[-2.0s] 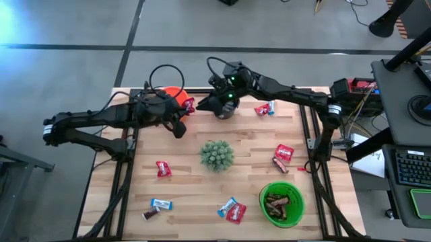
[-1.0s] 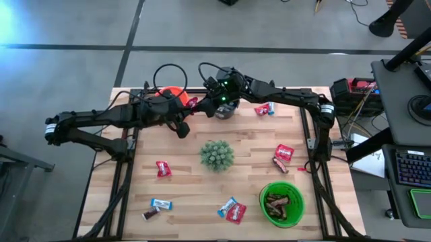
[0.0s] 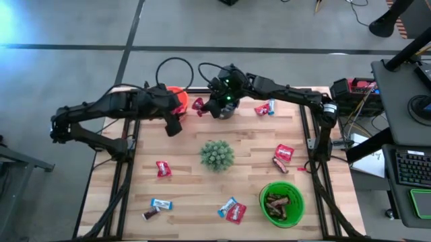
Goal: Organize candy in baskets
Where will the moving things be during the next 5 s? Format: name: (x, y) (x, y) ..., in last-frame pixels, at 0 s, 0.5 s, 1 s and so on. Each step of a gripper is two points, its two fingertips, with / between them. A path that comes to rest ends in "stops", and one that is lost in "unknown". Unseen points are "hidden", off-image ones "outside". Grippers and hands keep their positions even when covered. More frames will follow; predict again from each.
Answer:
red candy packet: (198, 106) (216, 96) (222, 89) (217, 96) (210, 93) (199, 87) (191, 85) (183, 85) (178, 87) (174, 90) (173, 88)
robot's left gripper: (182, 105)/(185, 112) (168, 105)/(172, 112) (161, 97)/(167, 104) (155, 95)/(161, 101) (155, 95)/(160, 101) (150, 95)/(155, 102) (144, 90)/(150, 97) (141, 88)/(147, 94) (141, 88)/(147, 94) (146, 87)/(152, 92) (162, 92)/(165, 98)
robot's right gripper: (201, 108)/(201, 108) (219, 98)/(219, 98) (225, 91)/(225, 90) (219, 97)/(219, 97) (212, 94)/(212, 94) (203, 88)/(203, 88) (189, 87)/(189, 87) (184, 87)/(184, 87) (183, 88)/(183, 88) (177, 92)/(177, 92) (177, 91)/(177, 90)

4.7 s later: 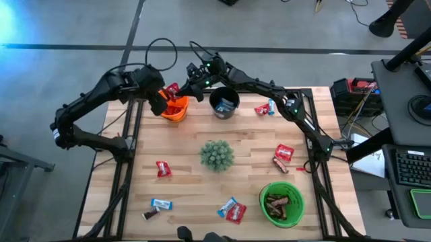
red candy packet: (172, 91) (173, 87) (173, 86) (174, 86) (174, 86) (171, 86) (163, 88) (166, 99) (170, 109) stops
robot's left gripper: (155, 89)/(160, 96) (165, 92)/(167, 98) (174, 88)/(174, 94) (177, 87)/(177, 90) (176, 87)/(176, 87) (172, 85)/(172, 85) (162, 91)/(162, 91) (161, 91)/(162, 94) (172, 91)/(174, 96) (174, 85)/(175, 91) (172, 84)/(174, 90)
robot's right gripper: (176, 93)/(176, 92) (178, 88)/(178, 87) (177, 90)/(177, 90) (176, 91)/(176, 90) (176, 89)/(176, 88) (177, 86)/(177, 83) (187, 76)/(187, 74) (198, 67)/(200, 63) (242, 77)/(246, 71) (254, 86)/(259, 81) (262, 98)/(267, 93)

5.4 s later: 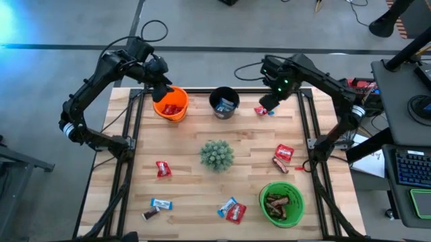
robot's left gripper: (172, 84)/(174, 90) (170, 84)/(173, 89) (168, 86)/(171, 92) (167, 88)/(169, 94) (167, 89)/(169, 94) (166, 89)/(169, 95) (166, 90)/(168, 96) (166, 90)/(168, 96) (165, 91)/(167, 97) (164, 92)/(166, 98) (160, 91)/(163, 97)
robot's right gripper: (271, 106)/(277, 101) (279, 115)/(285, 110) (278, 118)/(283, 113) (281, 137)/(285, 132) (282, 156)/(286, 150) (279, 165)/(283, 160) (277, 166)/(282, 161) (277, 168)/(282, 163) (279, 167)/(279, 166) (274, 165)/(274, 165) (274, 164)/(274, 163)

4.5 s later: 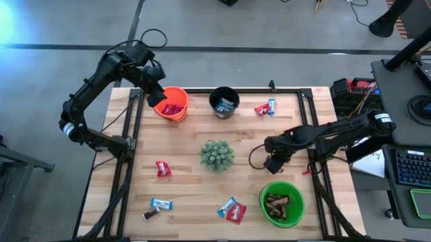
brown candy bar: (276, 165) hidden hidden hidden hidden hidden (280, 188) stops
green basket: (282, 204) (282, 204) (282, 204) (282, 204) (282, 204) (282, 197) (283, 190) stops
robot's right gripper: (274, 165)/(274, 165) (274, 164)/(274, 163) (283, 191)/(283, 190) (286, 207)/(287, 207) (285, 209)/(288, 204) (278, 180)/(283, 173) (270, 168)/(275, 163) (265, 131)/(272, 127) (268, 107)/(275, 106) (268, 109)/(275, 108) (269, 105)/(276, 104)

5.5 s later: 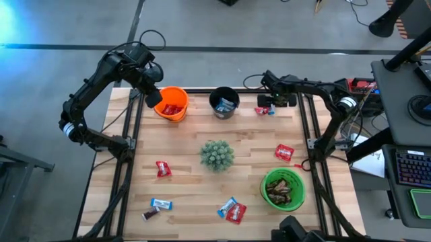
blue candy bar: (271, 107) (272, 107) (272, 107) (264, 96) (256, 84) (239, 83) (229, 90) (226, 98) (224, 104) stops
robot's left gripper: (158, 93)/(161, 98) (158, 93)/(161, 98) (158, 93)/(161, 98) (158, 93)/(161, 98) (158, 93)/(161, 98) (158, 93)/(161, 98) (156, 91)/(159, 97) (158, 93)/(161, 99) (157, 95)/(160, 101) (156, 105)/(159, 110) (151, 131)/(152, 137)
robot's right gripper: (269, 106)/(276, 105) (269, 107)/(274, 107) (272, 107)/(272, 107) (269, 90)/(269, 90) (263, 82)/(263, 82) (236, 86)/(237, 86) (227, 89)/(227, 89) (225, 90)/(228, 88) (225, 88)/(229, 86) (230, 87)/(234, 84) (243, 91)/(247, 89)

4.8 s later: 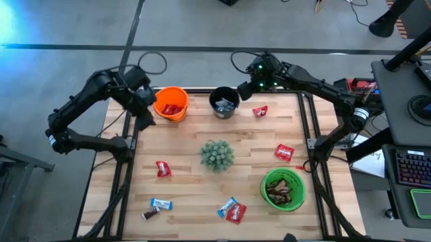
robot's left gripper: (153, 119)/(155, 124) (152, 149)/(152, 156) (161, 168)/(161, 175) (161, 178)/(161, 186) (165, 183)/(165, 191) (161, 193)/(161, 200) (161, 200)/(160, 208) (162, 199)/(162, 206) (162, 207)/(162, 208) (163, 205)/(163, 205) (174, 192)/(174, 192)
robot's right gripper: (238, 90)/(242, 87) (248, 91)/(252, 88) (256, 95)/(260, 92) (268, 103)/(272, 101) (274, 108)/(277, 106) (273, 114)/(276, 111) stops

